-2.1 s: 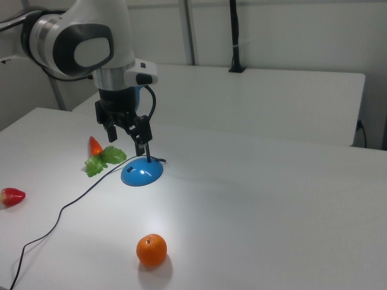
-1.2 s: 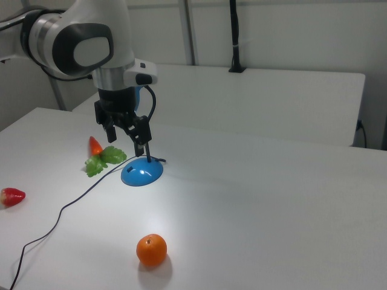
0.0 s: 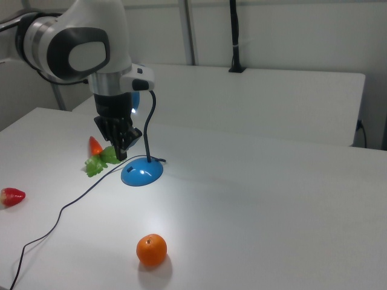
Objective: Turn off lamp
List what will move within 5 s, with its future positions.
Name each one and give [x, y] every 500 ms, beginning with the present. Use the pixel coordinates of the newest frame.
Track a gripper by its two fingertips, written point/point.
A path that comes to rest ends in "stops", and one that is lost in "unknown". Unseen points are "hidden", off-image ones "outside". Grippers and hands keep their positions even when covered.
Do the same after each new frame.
gripper: [124, 158]/[123, 158] [119, 164]/[118, 163] [118, 165]/[117, 165] [123, 167]/[122, 167] [129, 169]/[127, 168] [130, 170]/[129, 169] [129, 171]/[128, 170] [137, 169]/[136, 168] [137, 167]/[135, 165] [130, 166]/[128, 164] [130, 170]/[128, 169]

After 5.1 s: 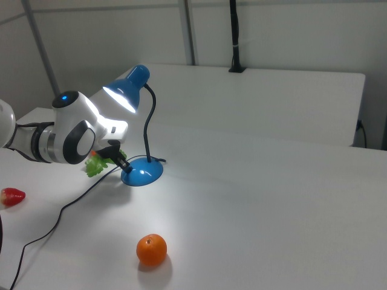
gripper: [129, 170]/[128, 169] [129, 171]/[128, 169] [128, 171]/[127, 170] [128, 172]/[127, 170] [128, 172]/[127, 170] [122, 176]/[120, 174] [116, 169]/[114, 167] [113, 166]/[109, 163] [123, 164]/[115, 159] [142, 158]/[119, 145] [141, 156]/[117, 144]

